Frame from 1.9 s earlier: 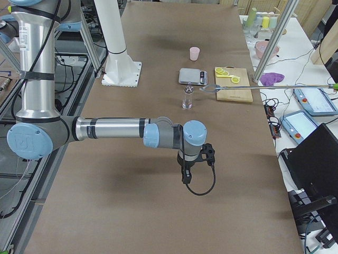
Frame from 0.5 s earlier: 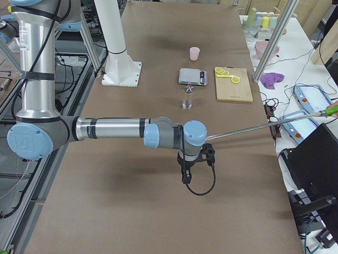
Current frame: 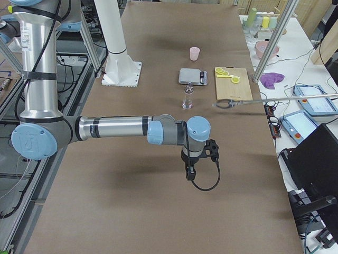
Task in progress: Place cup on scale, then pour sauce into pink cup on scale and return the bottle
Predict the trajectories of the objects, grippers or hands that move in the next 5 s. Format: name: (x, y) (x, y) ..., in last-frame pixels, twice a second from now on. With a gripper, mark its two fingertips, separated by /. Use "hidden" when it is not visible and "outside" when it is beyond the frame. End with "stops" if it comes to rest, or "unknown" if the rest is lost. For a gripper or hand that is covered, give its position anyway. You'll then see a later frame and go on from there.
long metal reacher tool: (283, 100) (301, 88) (318, 78) (312, 86) (307, 94) (305, 97) stops
robot's left gripper: outside/(192, 2) (194, 0)/(192, 4) (194, 1)/(191, 4) (196, 12)/(195, 15) (194, 34)/(193, 38) (193, 43)/(192, 47) (194, 45)/(192, 49) (194, 47)/(193, 50) (195, 49)/(194, 51) (194, 50)/(194, 51) (198, 49)/(198, 50)
robot's right gripper: (186, 158)/(189, 176) (189, 155)/(193, 173) (190, 152)/(194, 170) (190, 148)/(196, 165) (189, 144)/(195, 161) (189, 143)/(194, 160) (188, 143)/(193, 160) (187, 144)/(192, 161) (187, 144)/(192, 161) (187, 144)/(192, 160) (190, 136)/(195, 152)

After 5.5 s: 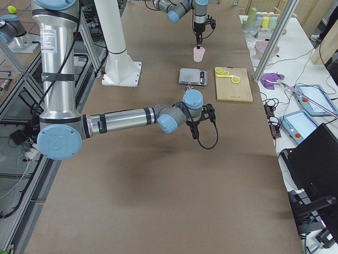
pink cup: (199, 54) (196, 61) (194, 68) stops
robot's left gripper: (197, 51)/(197, 51) (193, 62)/(193, 62) (193, 64)/(193, 64) (192, 65)/(192, 65) (191, 65)/(191, 65) (192, 53)/(192, 57) (192, 38)/(193, 42) (197, 33)/(197, 37) (199, 26)/(200, 30) (199, 15)/(199, 21) (196, 9)/(197, 15)
robot's right gripper: (190, 121)/(194, 136) (188, 110)/(191, 123) (187, 108)/(190, 121) (186, 107)/(190, 120) (186, 107)/(190, 120) (187, 104)/(191, 117) (184, 98)/(189, 110) (179, 99)/(187, 110) (179, 107)/(189, 117) (184, 107)/(194, 116) (183, 103)/(195, 109)

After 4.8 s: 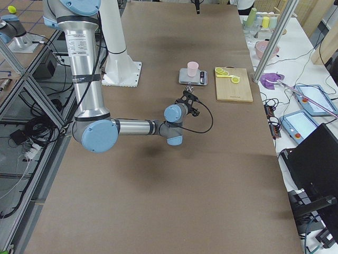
clear glass sauce bottle: (187, 97) (187, 97) (187, 97) (187, 97) (186, 96) (185, 95) (185, 93) (187, 92) (191, 92) (196, 89) (201, 84)
robot's right gripper: (185, 103)/(197, 110) (181, 101)/(193, 107) (179, 97)/(191, 103) (180, 99)/(192, 104) (180, 98)/(191, 103) (180, 97)/(189, 102) (182, 94)/(190, 98) (183, 93)/(190, 97) (185, 95)/(193, 98) (193, 91)/(201, 95) (195, 88)/(204, 90)

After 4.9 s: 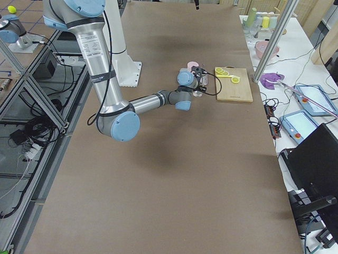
clear glass sauce bottle: (200, 84) (198, 83) (195, 82) (194, 81) (192, 79) (192, 78) (194, 78) (195, 77) (196, 75) stops
robot's left gripper: (196, 6)/(197, 11) (196, 5)/(197, 11) (195, 5)/(195, 11) (195, 4)/(194, 11) outside/(194, 6) outside/(193, 4) stops
robot's right gripper: (195, 88)/(203, 90) (193, 85)/(202, 87) (189, 87)/(198, 88) (185, 85)/(194, 86) (187, 82)/(195, 82) (189, 81)/(197, 81) (190, 81)/(199, 81) (193, 81)/(201, 80) (194, 80)/(202, 78) stops

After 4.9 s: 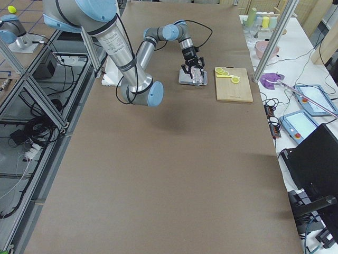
clear glass sauce bottle: (196, 75) (197, 73) (197, 71) (197, 71) (198, 70) (198, 69) (199, 69) (199, 69) (197, 74) (197, 80) (198, 87)
robot's right gripper: (193, 80)/(202, 77) (193, 78)/(202, 75) (194, 76)/(203, 73) (194, 76)/(203, 72) (195, 75)/(204, 71) (195, 74)/(204, 70) (195, 74)/(204, 70) (196, 74)/(204, 70) (194, 80)/(203, 76) (193, 84)/(202, 83) (194, 91)/(203, 92)

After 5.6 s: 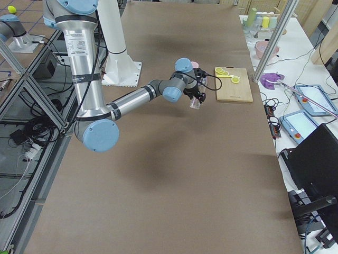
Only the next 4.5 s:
clear glass sauce bottle: (199, 95) (201, 109) (203, 124) (202, 129) (199, 127) (196, 126) (194, 125) (193, 125) (189, 127) (185, 130)
robot's right gripper: (192, 99)/(201, 102) (196, 109)/(204, 115) (199, 128)/(207, 135) (196, 133)/(205, 139) (191, 129)/(200, 134) (188, 128)/(197, 133) (187, 127)/(195, 133) (185, 127)/(194, 133) (182, 127)/(192, 134) (178, 128)/(190, 136)

